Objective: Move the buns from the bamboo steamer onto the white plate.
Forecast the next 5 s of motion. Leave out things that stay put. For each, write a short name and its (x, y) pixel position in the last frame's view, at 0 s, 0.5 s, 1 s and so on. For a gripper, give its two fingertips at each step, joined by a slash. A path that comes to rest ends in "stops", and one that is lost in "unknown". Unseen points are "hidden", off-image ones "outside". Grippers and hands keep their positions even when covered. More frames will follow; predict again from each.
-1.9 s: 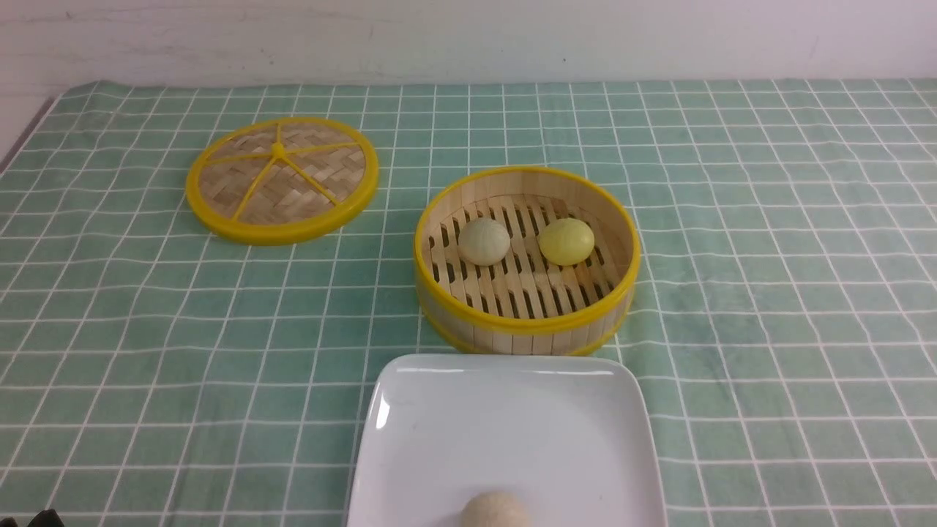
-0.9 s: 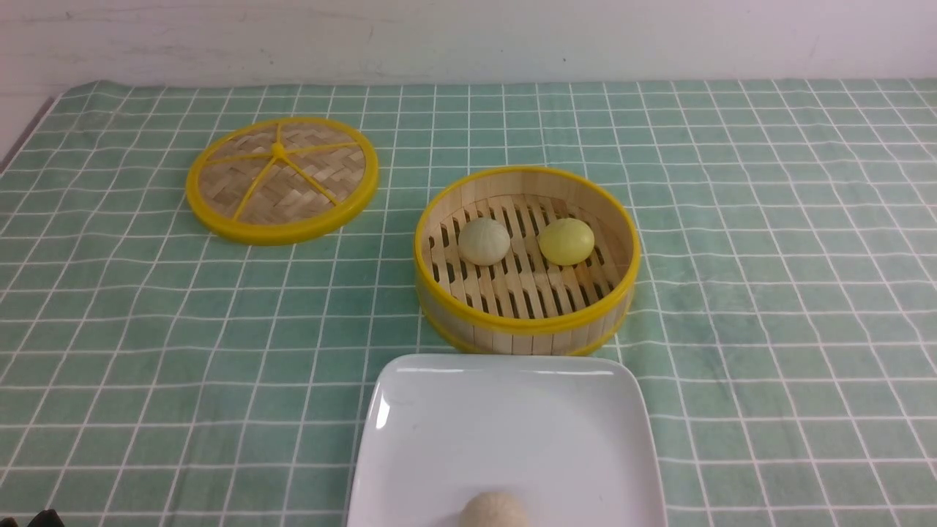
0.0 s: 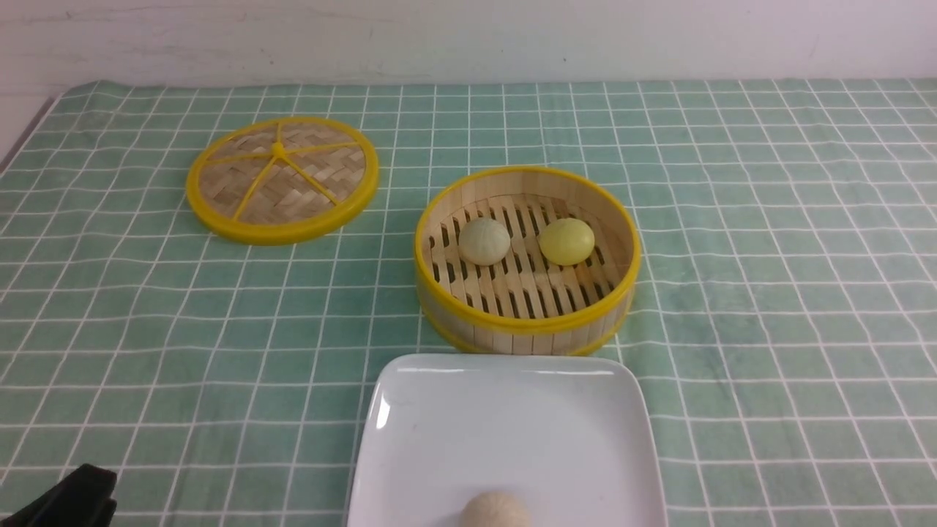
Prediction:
yellow bun: (567, 242) (567, 242) (567, 242) (567, 242) (569, 241) (585, 267) (600, 402) (562, 460) stops
robot's left gripper: (93, 505)/(93, 481) (60, 396)/(62, 394) (200, 520)/(200, 519) (223, 493)/(226, 492) (220, 495)/(225, 492) (219, 495)/(225, 492) (208, 501)/(217, 497) (189, 508)/(201, 503) (188, 511)/(202, 506) (193, 374)/(202, 371) (392, 261)/(393, 261)
robot's right gripper: outside outside (836, 442)/(838, 442) (611, 265)/(620, 263) (548, 221)/(584, 209) (576, 203)/(578, 203) (583, 414)/(586, 413) (537, 459)/(570, 442) (603, 343)/(651, 295) outside outside

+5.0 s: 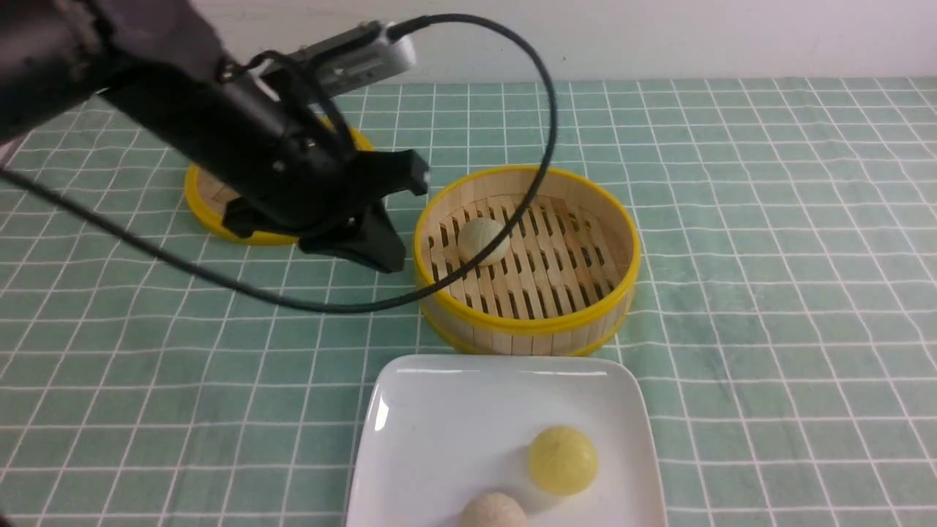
off-white bun: (485, 242) (486, 242) (488, 244) (461, 133) (473, 410) (475, 424) stops
robot's left gripper: (392, 261)/(393, 261) (464, 219)/(498, 219) (470, 249)/(490, 251) (453, 134)/(457, 135) (461, 401)/(465, 403) (458, 420)/(492, 429) (437, 344)/(481, 356) (455, 345)/(455, 345) (453, 343)/(453, 343) (446, 337)/(448, 338) (440, 337)/(443, 338)

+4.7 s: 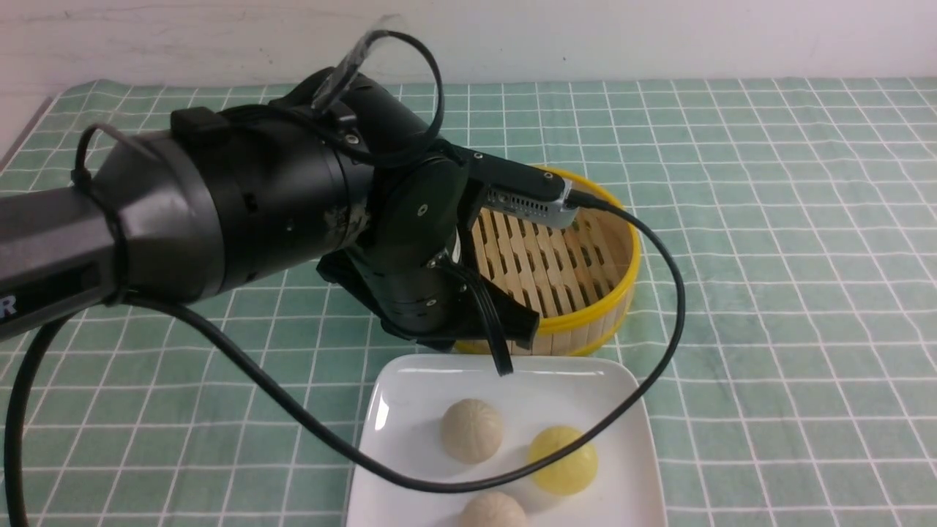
robot's left gripper: (443, 335)/(446, 335) (438, 339)/(440, 340) (415, 345)/(419, 347) (343, 275)/(348, 277) (149, 328)/(157, 330) (307, 412)/(309, 413) (301, 424)/(305, 425) (247, 393)/(252, 395) (53, 502)/(61, 501) outside outside

